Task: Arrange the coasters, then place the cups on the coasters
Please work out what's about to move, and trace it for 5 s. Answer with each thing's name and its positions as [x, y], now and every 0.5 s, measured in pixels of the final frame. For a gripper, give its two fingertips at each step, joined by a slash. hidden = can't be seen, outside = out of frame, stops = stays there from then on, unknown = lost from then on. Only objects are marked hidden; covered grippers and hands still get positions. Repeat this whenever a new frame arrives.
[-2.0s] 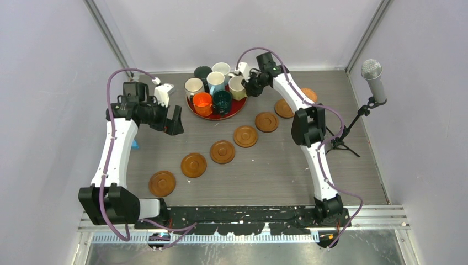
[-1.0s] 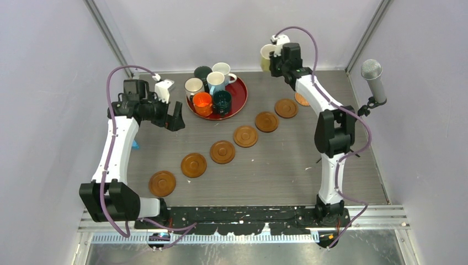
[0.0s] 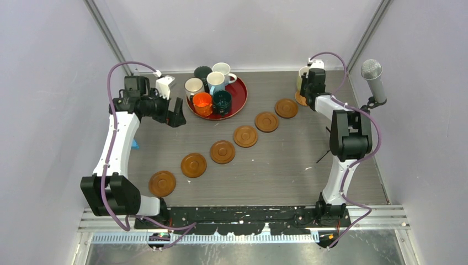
robot's left gripper: [169, 114]/[186, 121] [169, 114]/[186, 121] [170, 114]/[186, 122] [170, 115]/[186, 122] [170, 115]/[186, 122] [170, 115]/[186, 122] [170, 115]/[186, 123] [169, 116]/[186, 123] [163, 118]/[182, 123] [157, 125]/[178, 131] [155, 126]/[176, 132]
robot's right gripper: [305, 88]/[308, 88] [309, 89]/[312, 89] [311, 89]/[314, 90] [309, 92]/[312, 92] [308, 94]/[311, 95] [306, 94]/[313, 95] [306, 92]/[318, 93] [293, 85]/[309, 83] [244, 95]/[258, 91] [218, 111]/[231, 106] [225, 110]/[232, 107]

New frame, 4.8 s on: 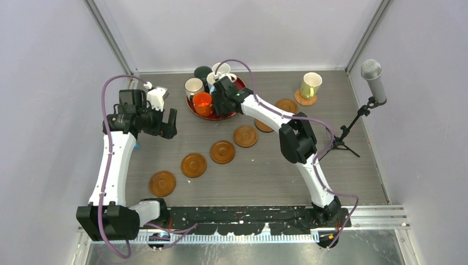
dark teal mug: [222, 102] [223, 101] [223, 101] [225, 100] [234, 94] [253, 86] [279, 94] [288, 97] [291, 97] [290, 99] [289, 101]
robot's left gripper: [155, 126]/[176, 131] [155, 127]/[176, 132] [155, 126]/[176, 133] [156, 127]/[176, 134] [157, 126]/[177, 133] [162, 123]/[181, 130] [164, 118]/[183, 125] stops
robot's right gripper: [221, 110]/[232, 107] [228, 108]/[234, 106] [229, 113]/[234, 110] [231, 112]/[233, 111] [231, 104]/[234, 102] [259, 99]/[261, 97] [284, 107]/[287, 106] [291, 110]/[294, 110] [291, 108]/[294, 108] [291, 111]/[293, 111] [289, 114]/[292, 113]

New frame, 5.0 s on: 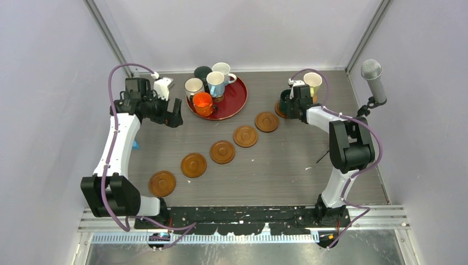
orange mug: [203, 104] [203, 104] [203, 104] [203, 104] [203, 104] [203, 104] [203, 104] [205, 105] [214, 98] [231, 89] [254, 101]
robot's left gripper: [164, 115]/[183, 122] [164, 117]/[183, 123] [165, 113]/[184, 119] [157, 115]/[178, 119] [149, 122]/[170, 124] [146, 123]/[167, 124] [145, 123]/[166, 123] [146, 123]/[167, 123] [149, 121]/[169, 121] [152, 118]/[171, 119] [154, 115]/[173, 115]
robot's right gripper: [289, 114]/[291, 113] [285, 114]/[294, 113] [281, 102]/[295, 99] [239, 97]/[250, 90] [215, 114]/[224, 105] [211, 117]/[219, 108] [209, 114]/[212, 110] [211, 114]/[213, 112] [219, 114]/[221, 112] [237, 98]/[240, 96] [269, 110]/[272, 110]

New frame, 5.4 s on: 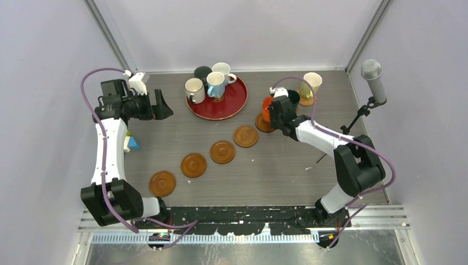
robot's left gripper: [154, 112]/[172, 111] [155, 112]/[173, 112] [154, 112]/[172, 112] [154, 113]/[173, 113] [154, 113]/[172, 113] [149, 113]/[169, 115] [146, 119]/[167, 120] stops
robot's right gripper: [273, 120]/[276, 120] [270, 122]/[273, 121] [270, 126]/[273, 126] [264, 128]/[276, 127] [256, 96]/[270, 94] [214, 96]/[227, 94] [205, 94]/[218, 92] [210, 93]/[221, 92] [223, 94]/[232, 93] [221, 96]/[225, 95] [225, 99]/[228, 98]

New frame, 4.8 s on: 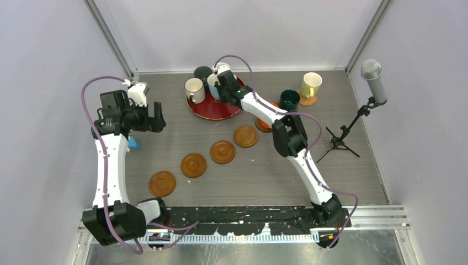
light blue mug: [216, 86] [224, 94] [227, 94] [227, 95] [227, 95] [230, 96] [242, 91] [242, 123] [247, 124] [247, 126] [246, 128]
robot's right gripper: [222, 97]/[225, 96] [230, 104]/[232, 103] [229, 104]/[235, 101] [230, 104]/[235, 101] [233, 104]/[235, 103] [236, 106]/[238, 104] [244, 101]/[247, 100] [247, 131]/[250, 130] [251, 135]/[254, 134] [251, 139]/[253, 138] [249, 139]/[252, 138]

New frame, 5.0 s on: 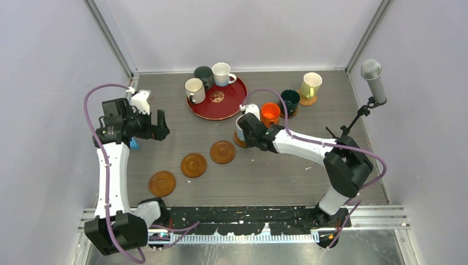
round red tray: [217, 97] [217, 97] [217, 97] [217, 97] [217, 97] [217, 97] [217, 97] [216, 98] [195, 105] [187, 107] [186, 108]
cream mug with dark rim: [195, 91] [195, 91] [195, 91] [195, 91] [195, 91] [195, 91] [195, 91] [195, 91] [173, 100] [165, 104] [165, 104]
dark grey-green mug: [204, 78] [204, 78] [204, 78] [204, 78] [204, 78] [204, 78] [204, 78] [203, 78] [180, 86] [172, 89] [171, 89]
white mug: [222, 75] [222, 75] [222, 75] [222, 75] [222, 75] [222, 75] [222, 75] [221, 75] [199, 81] [190, 83] [189, 83]
robot's left gripper: [148, 127]/[169, 130] [148, 127]/[169, 131] [156, 119]/[174, 123] [173, 103]/[186, 104] [176, 103]/[183, 100] [181, 100]/[187, 97] [182, 99]/[188, 97] [186, 100]/[186, 99] [163, 110]/[163, 110] [151, 115]/[158, 112] [145, 108]/[159, 103]
robot's right gripper: [249, 139]/[251, 138] [244, 139]/[254, 137] [239, 129]/[255, 123] [246, 90]/[262, 85] [245, 82]/[261, 78] [245, 84]/[262, 79] [246, 82]/[262, 78] [247, 81]/[264, 77] [245, 82]/[262, 79] [242, 86]/[259, 82] [241, 99]/[256, 94]

